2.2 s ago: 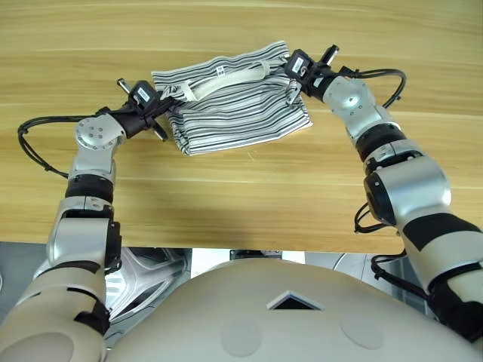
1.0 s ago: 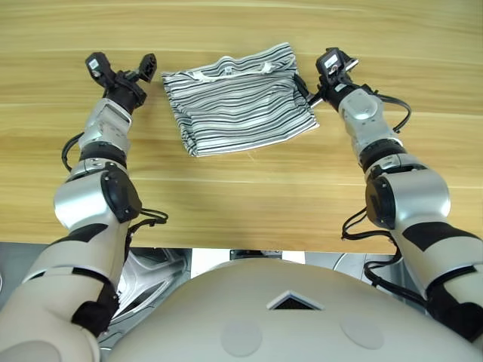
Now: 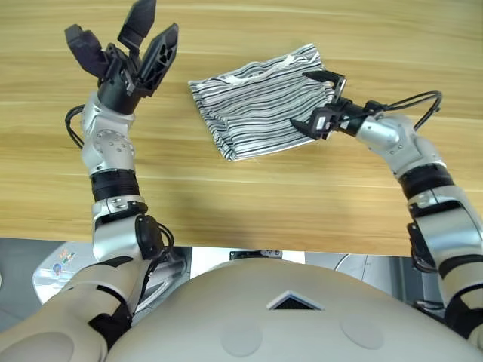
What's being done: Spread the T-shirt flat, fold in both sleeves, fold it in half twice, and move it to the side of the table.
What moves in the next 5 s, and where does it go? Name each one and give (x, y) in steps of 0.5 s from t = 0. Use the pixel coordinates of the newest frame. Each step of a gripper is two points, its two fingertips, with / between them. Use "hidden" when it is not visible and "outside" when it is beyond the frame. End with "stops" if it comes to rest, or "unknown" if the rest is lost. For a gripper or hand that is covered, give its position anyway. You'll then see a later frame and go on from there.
black and white striped T-shirt: (263, 106) (270, 189) (269, 179) (264, 133) (259, 130) (259, 130) (259, 130) (259, 130) (233, 152) (235, 168) (237, 168)
left gripper: (152, 0)/(177, 24) (195, 39)/(220, 86) (199, 42)/(223, 91) (197, 38)/(222, 87) (187, 46)/(214, 92) (190, 72)/(217, 118) (131, 73)/(155, 130) (180, 108)/(189, 152) (182, 105)/(190, 150) (207, 84)/(212, 127) (207, 84)/(213, 127)
right gripper: (303, 73)/(290, 119) (254, 170)/(261, 212) (243, 150)/(248, 191) (253, 79)/(229, 122) (300, 52)/(257, 70) outside (424, 0)/(355, 4) (359, 43)/(323, 79) (284, 115)/(278, 156) (284, 148)/(279, 190) (290, 126)/(276, 179)

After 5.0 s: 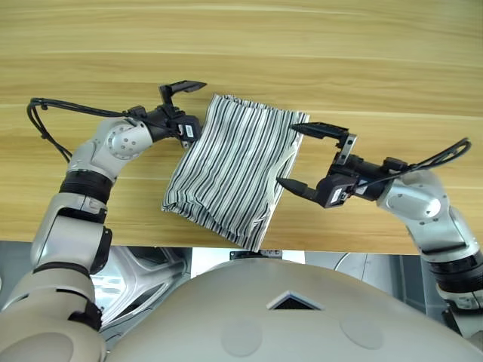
black and white striped T-shirt: (237, 168) (242, 168) (251, 170) (255, 170) (258, 171) (267, 171) (275, 172) (280, 172) (287, 171) stops
left gripper: (207, 84)/(213, 127) (208, 83)/(214, 125) (209, 81)/(216, 123) (210, 81)/(217, 122) (211, 81)/(217, 122) (211, 81)/(218, 123) (211, 81)/(218, 123) (203, 78)/(213, 122) (194, 73)/(207, 120) (201, 102)/(209, 149) (212, 139)/(214, 185)
right gripper: (290, 126)/(276, 179) (279, 144)/(274, 190) (294, 155)/(293, 198) (282, 169)/(284, 218) (262, 182)/(265, 235) (272, 185)/(276, 233) (282, 189)/(287, 232) (296, 177)/(296, 225) (311, 165)/(305, 217) (318, 173)/(314, 223) (323, 186)/(323, 233)

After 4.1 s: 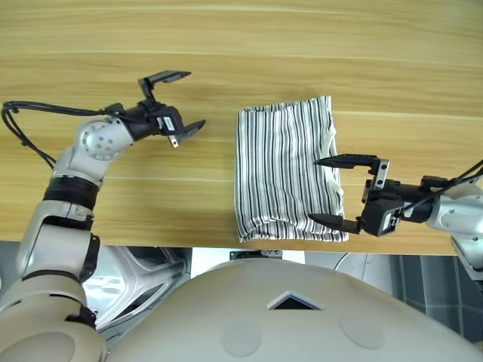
black and white striped T-shirt: (288, 171) (288, 171) (288, 171) (288, 171) (288, 171) (288, 171) (288, 171) (288, 169) (288, 167) (288, 165) (287, 161)
left gripper: (192, 72)/(206, 120) (203, 110)/(210, 156) (214, 147)/(215, 192) (225, 184)/(219, 228) (234, 193)/(228, 232) (243, 202)/(238, 237) (252, 211)/(247, 240) (253, 215)/(250, 234) (251, 216)/(249, 229) (247, 215)/(246, 221) (234, 203)/(234, 207)
right gripper: (314, 162)/(307, 215) (319, 175)/(316, 225) (324, 189)/(325, 235) (329, 202)/(334, 244) (328, 203)/(334, 242) (327, 204)/(334, 239) (326, 205)/(334, 236) (328, 213)/(334, 227) (331, 213)/(334, 220) (333, 210)/(336, 216) (339, 204)/(342, 209)

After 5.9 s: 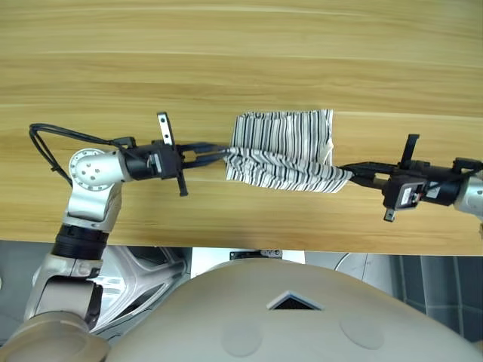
black and white striped T-shirt: (284, 151) (284, 143) (289, 137) (293, 130) (294, 129) (294, 129) (295, 129) (294, 129) (289, 128) stops
left gripper: (229, 148)/(229, 153) (232, 110)/(233, 114) (209, 88)/(220, 91) (186, 66)/(207, 67) (222, 70)/(236, 84) (254, 93)/(258, 103) (267, 122)/(267, 126) (273, 142)/(273, 145) (260, 144)/(260, 147) (248, 140)/(248, 143) (248, 137)/(248, 140)
right gripper: (339, 167)/(341, 173) (332, 136)/(334, 142) (358, 109)/(342, 116) (384, 82)/(351, 90) (329, 76)/(305, 98) (288, 94)/(279, 108) (280, 116)/(279, 120) (280, 121)/(278, 124) (275, 119)/(273, 122) (271, 113)/(267, 120) (274, 108)/(267, 120)

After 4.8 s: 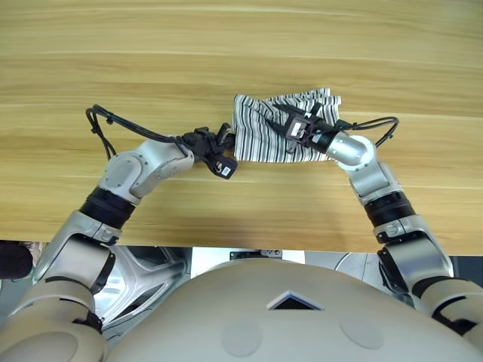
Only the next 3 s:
black and white striped T-shirt: (286, 127) (287, 127) (289, 125) (336, 110) (421, 97) (457, 113) (458, 112)
left gripper: (248, 139)/(248, 142) (248, 135)/(248, 138) (248, 131)/(248, 134) (244, 123)/(245, 126) (235, 106)/(236, 109) (211, 103)/(214, 106) (197, 104)/(199, 107)
right gripper: (273, 105)/(266, 120) (274, 112)/(270, 120) (277, 117)/(275, 120) (332, 105)/(331, 107) (432, 90)/(429, 93) (468, 107)/(465, 109) outside

